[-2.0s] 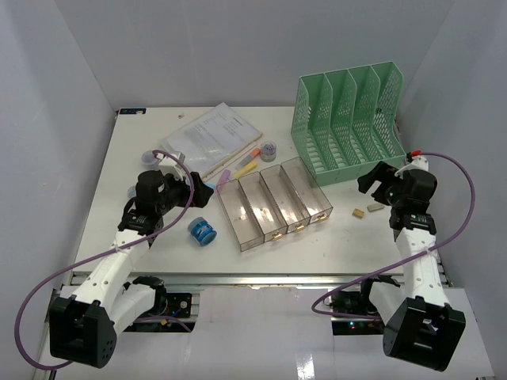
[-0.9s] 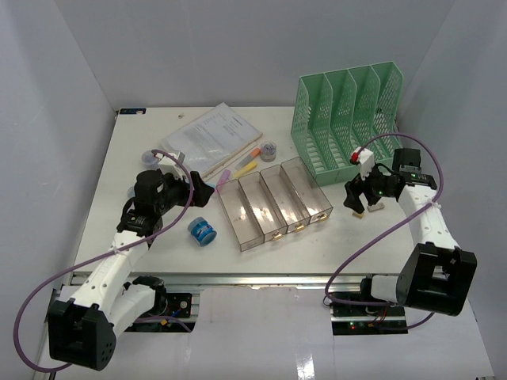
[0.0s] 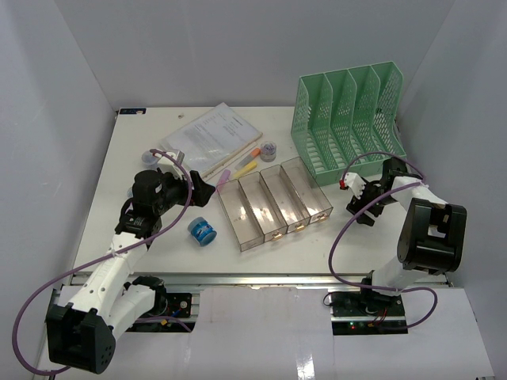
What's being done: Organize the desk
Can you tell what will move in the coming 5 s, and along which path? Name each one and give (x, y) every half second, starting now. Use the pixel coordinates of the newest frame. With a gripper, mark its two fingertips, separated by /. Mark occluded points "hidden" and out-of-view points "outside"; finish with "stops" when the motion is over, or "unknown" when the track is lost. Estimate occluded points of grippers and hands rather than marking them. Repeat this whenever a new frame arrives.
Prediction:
small yellow eraser: hidden (356, 211) (354, 204) (339, 193) (325, 177) (317, 186) (311, 208) stops
robot's left gripper: (193, 183)/(214, 187) (193, 183)/(214, 187) (193, 183)/(214, 187) (193, 183)/(214, 187) (193, 183)/(215, 188) (193, 183)/(215, 188) (194, 184)/(215, 188) (195, 189)/(215, 194) (198, 192)/(216, 198) (196, 192)/(215, 196) (191, 191)/(212, 194)
robot's right gripper: (358, 222)/(365, 204) (358, 216)/(361, 206) (357, 212)/(359, 207) (342, 196)/(345, 191) (323, 184)/(326, 179) (310, 186)/(313, 182) (310, 200)/(321, 186) (351, 204)/(365, 191) (366, 219)/(378, 201) (376, 221)/(379, 199) (376, 215)/(376, 199)

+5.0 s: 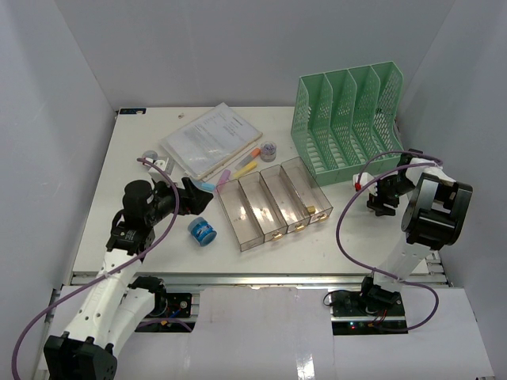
grey rectangular eraser: hidden (371, 206) (362, 202) hidden (304, 197) stops
robot's left gripper: (191, 191)/(212, 194) (191, 192)/(212, 194) (192, 191)/(212, 194) (195, 191)/(215, 195) (201, 194)/(219, 198) (239, 152)/(259, 153) (259, 142)/(281, 144) (258, 144)/(280, 149) (260, 150)/(278, 154) (263, 147)/(277, 150) (260, 141)/(276, 144)
robot's right gripper: (376, 215)/(376, 199) (370, 213)/(370, 208) (344, 197)/(346, 192) (303, 189)/(305, 186) (300, 188)/(310, 177) (321, 194)/(331, 179) (322, 197)/(331, 183) stops

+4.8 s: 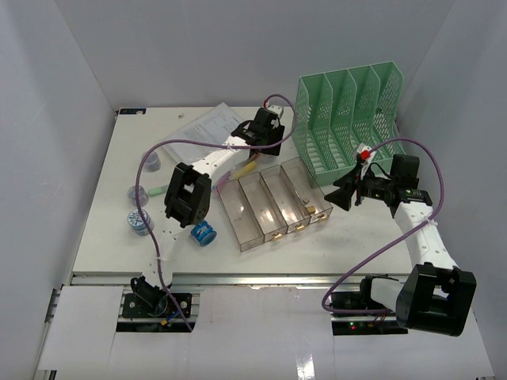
robot's left gripper: (263, 146)/(277, 150) (263, 139)/(278, 144) (269, 168)/(283, 173) (265, 171)/(282, 177) (259, 161)/(281, 169) (151, 160)/(173, 150) (143, 160)/(165, 152) (138, 155)/(159, 147) (136, 155)/(158, 147) (134, 157)/(155, 148) (138, 162)/(155, 155)

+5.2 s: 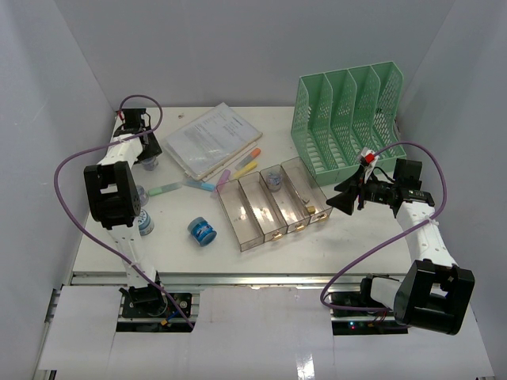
clear jar of paper clips: (149, 161) (162, 158) (236, 171) (281, 183) hidden hidden hidden (281, 190) stops
robot's left gripper: (139, 161)/(154, 155) (153, 160)/(168, 152) (227, 159)/(241, 155) (275, 186)/(290, 186) (280, 184)/(297, 185) (275, 184)/(292, 187) (273, 184)/(290, 187) (270, 186)/(287, 189) (266, 182)/(289, 187) (203, 185)/(225, 180) (132, 205)/(152, 187)

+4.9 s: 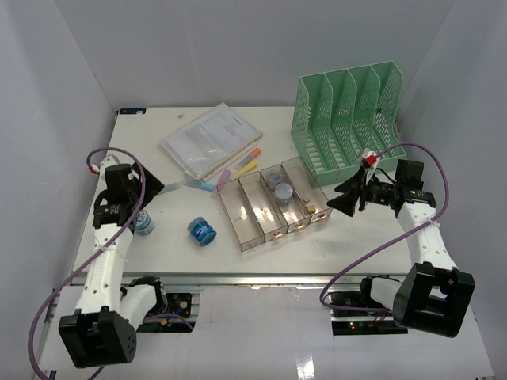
clear jar of paper clips: hidden (137, 195) (139, 196) (140, 195) (152, 179) (216, 179) (281, 200) (295, 200) (293, 208) (292, 212) (292, 212)
robot's left gripper: (139, 200)/(159, 183) (121, 191)/(142, 175) (126, 200)/(147, 186) (130, 198)/(147, 187) (132, 188)/(146, 178) (216, 170)/(231, 165) (280, 195)/(296, 196) (286, 196)/(303, 198) (282, 198)/(305, 203) (249, 184)/(275, 192) (160, 195)/(188, 197)
robot's right gripper: (327, 202)/(334, 189) (327, 202)/(334, 188) (327, 202)/(334, 188) (327, 202)/(334, 188) (327, 202)/(334, 188) (327, 202)/(335, 189) (328, 202)/(335, 189) (328, 202)/(336, 189) (327, 204)/(335, 190) (307, 224)/(309, 205) (251, 225)/(254, 202)

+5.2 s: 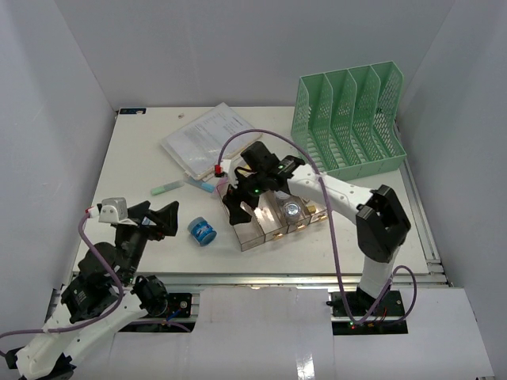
blue labelled jar: (202, 231) (202, 231) hidden hidden hidden (263, 169) (300, 179) (307, 182) (307, 183) (307, 183) (281, 182)
robot's left gripper: (150, 200)/(178, 200) (160, 199)/(188, 201) (155, 199)/(182, 201) (154, 199)/(182, 201) (154, 199)/(182, 201) (188, 189)/(211, 190) (270, 174)/(288, 168) (289, 182)/(303, 172) (296, 186)/(309, 176) (299, 185)/(311, 177) (274, 183)/(290, 178)
robot's right gripper: (230, 224)/(235, 204) (198, 238)/(208, 219) (196, 243)/(208, 223) (204, 246)/(213, 229) (209, 242)/(214, 224) (258, 187)/(264, 169) (300, 198)/(306, 179) (299, 198)/(304, 179) (298, 199)/(304, 180) (298, 199)/(304, 180) (299, 198)/(307, 175)

